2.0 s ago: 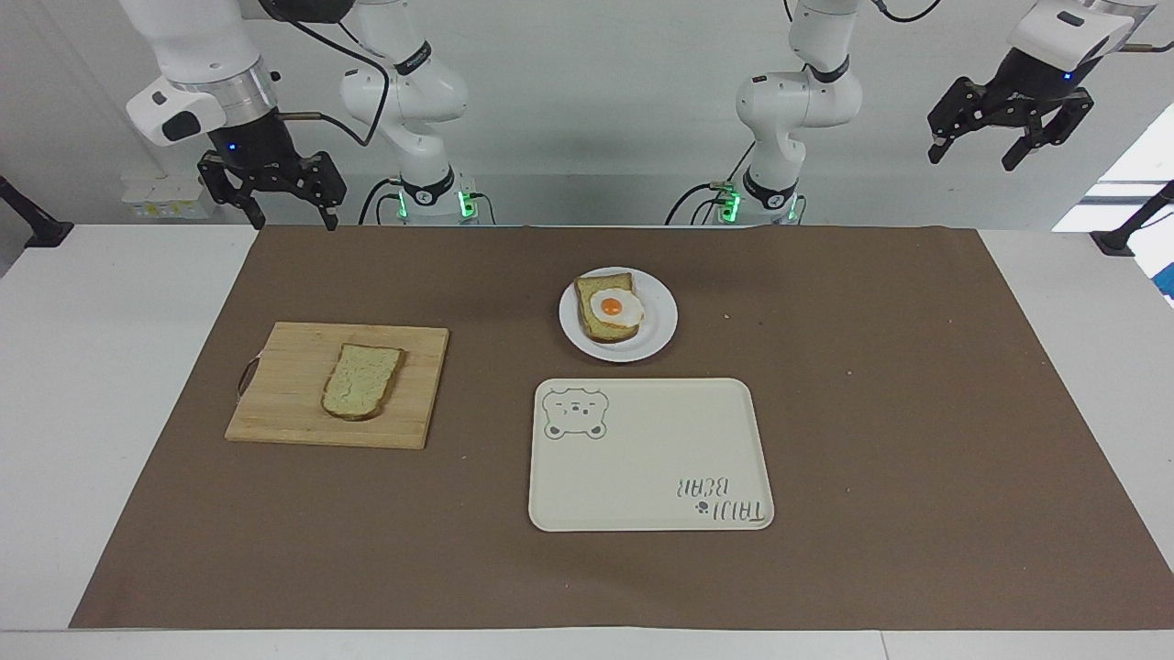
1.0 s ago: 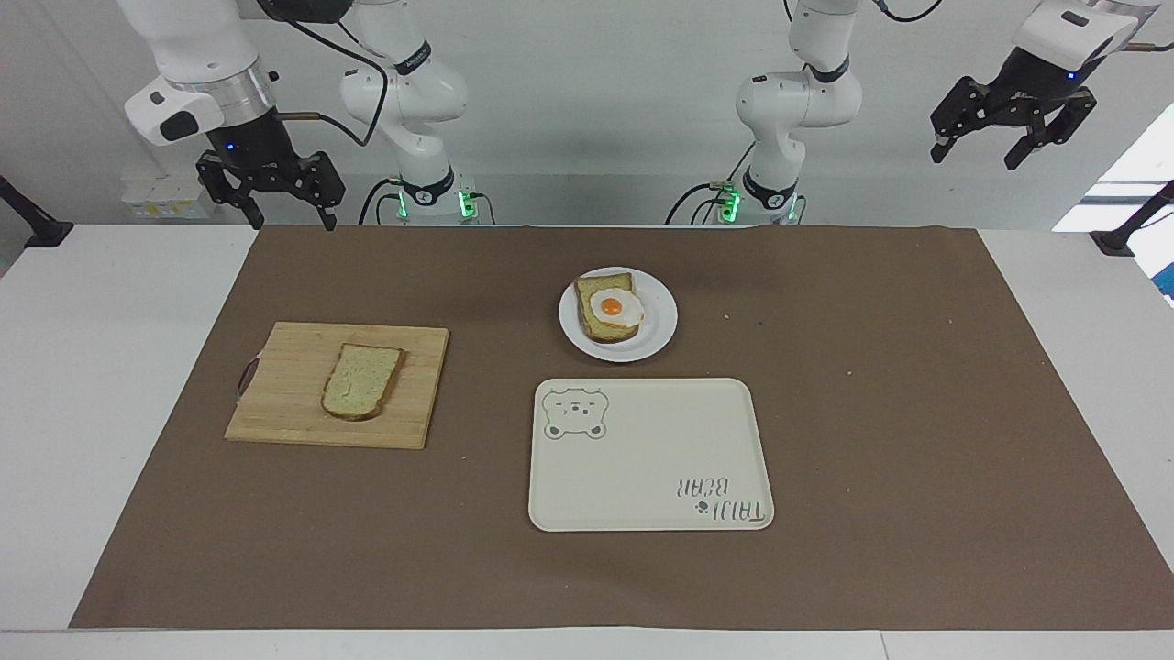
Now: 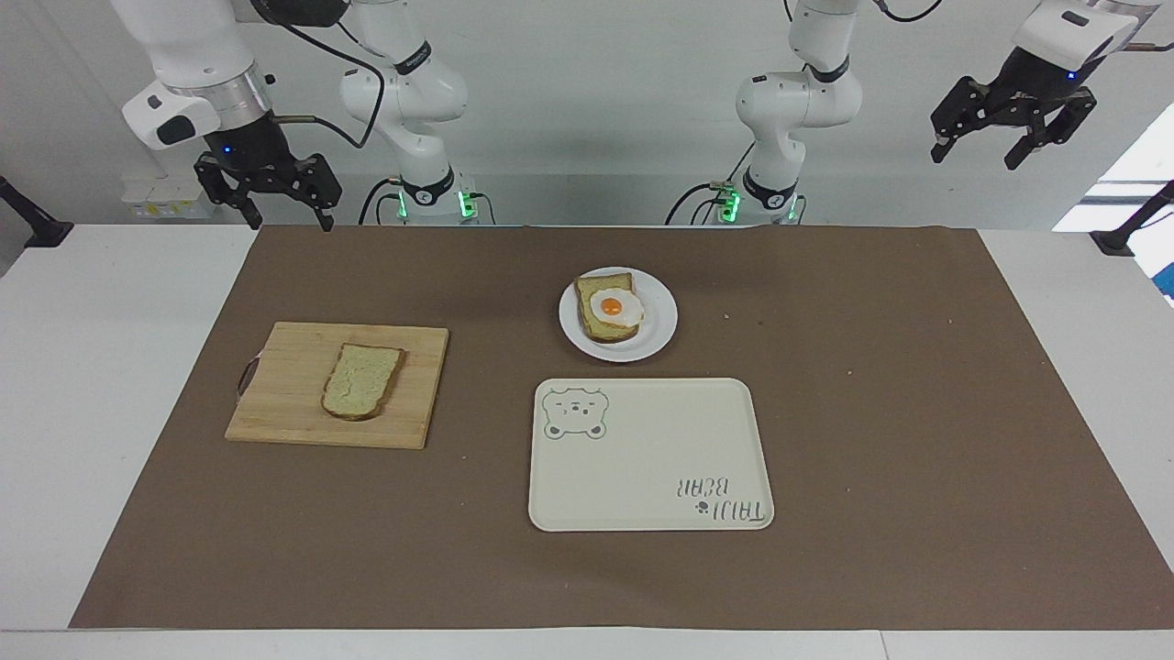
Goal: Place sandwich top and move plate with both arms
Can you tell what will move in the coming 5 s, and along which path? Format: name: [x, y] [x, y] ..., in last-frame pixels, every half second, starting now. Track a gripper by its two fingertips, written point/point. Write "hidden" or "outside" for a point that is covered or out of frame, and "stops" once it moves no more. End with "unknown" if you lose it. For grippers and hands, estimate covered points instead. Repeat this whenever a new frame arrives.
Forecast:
robot's right gripper: [259, 224]/[326, 226] [260, 224]/[327, 226] [260, 224]/[327, 226] [261, 225]/[327, 227] [256, 226]/[320, 230] [258, 266]/[319, 268] [267, 325]/[323, 327] [289, 364]/[339, 363] [303, 371]/[348, 369] [316, 370]/[358, 369] [337, 373]/[355, 373]

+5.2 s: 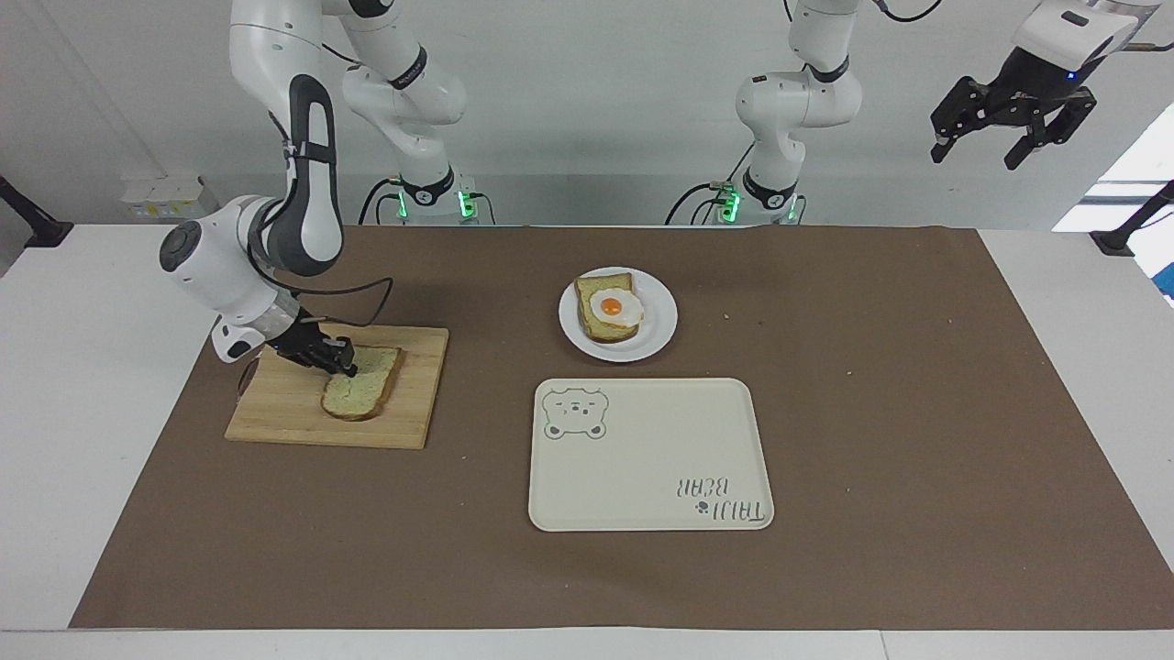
plain bread slice: [363, 381] [363, 382] [365, 379] [385, 363] [440, 348] [505, 332] [559, 311] [600, 299] [618, 299] stops
robot's right gripper: [338, 373]/[352, 373] [342, 373]/[346, 373] [337, 370]/[342, 369] [358, 356]/[363, 355] [414, 342]/[419, 341] [479, 327]/[484, 326] [526, 307]/[531, 306] [586, 291]/[591, 290] [589, 289]/[594, 289] [595, 298]/[600, 298] [571, 314]/[606, 310]

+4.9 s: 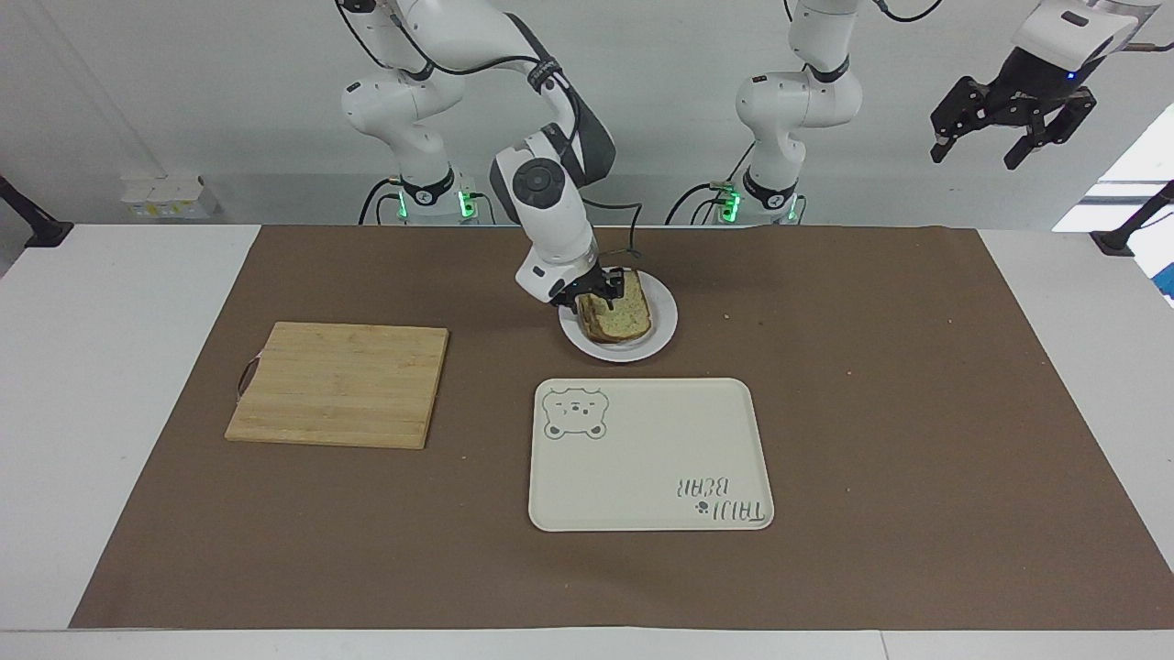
robot's left gripper: [939, 157]/[1008, 162] [932, 156]/[1001, 162] [904, 158]/[968, 168] [827, 202]/[875, 220] [758, 249]/[794, 267] [701, 277]/[728, 295] [675, 277]/[695, 296] [665, 293]/[681, 311] [645, 290]/[658, 304] [649, 297]/[653, 301] [661, 303]/[662, 303]
robot's right gripper: [578, 310]/[608, 307] [501, 334]/[552, 332] [434, 323]/[490, 326] [349, 299]/[408, 304] [303, 255]/[363, 263] [257, 217]/[322, 221] [261, 199]/[327, 201] stops

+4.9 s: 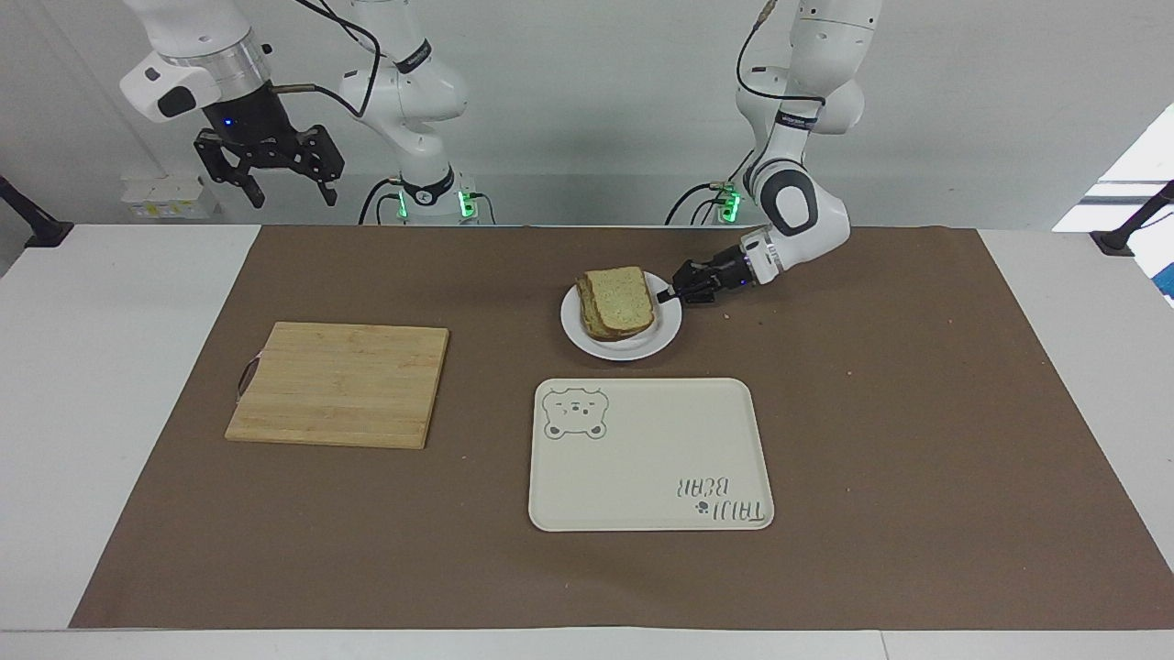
plain bread slice: [622, 301] [644, 317] [694, 363] [705, 402] [688, 428] [668, 436] [656, 436] stops
white round plate: [622, 313] [644, 334] [696, 380] [709, 420] [692, 448] [674, 454] [661, 452] stops
bread slice with egg topping: [611, 308] [629, 326] [675, 374] [687, 411] [672, 438] [654, 445] [643, 443] stops
robot's left gripper: [659, 302]/[660, 303] [680, 316]/[680, 317] [735, 359]/[735, 359] [744, 388]/[744, 389] [726, 413]/[726, 413] [714, 422]/[715, 422] [690, 418]/[691, 419] [688, 417]/[693, 418] [694, 413]/[708, 417] [725, 398]/[752, 411] [781, 384]/[824, 400]

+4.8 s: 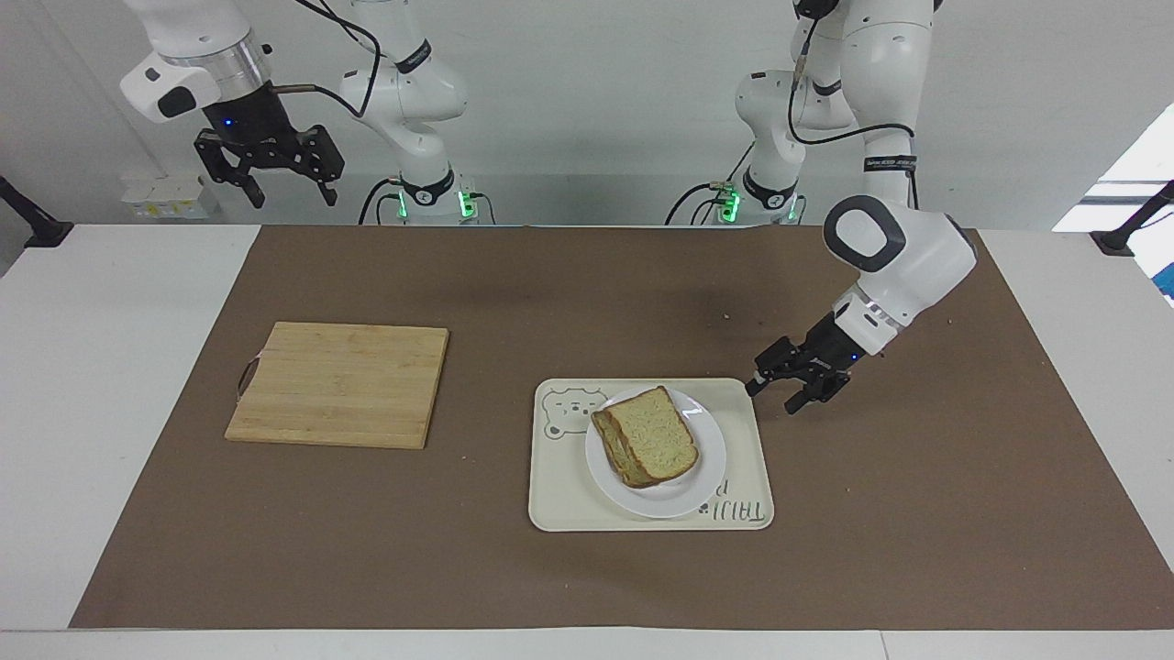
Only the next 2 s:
robot's left gripper: [751, 394]/[787, 410] [850, 345]/[904, 362] [936, 247]/[1007, 257] [952, 161]/[1025, 170] [943, 168]/[1013, 178]

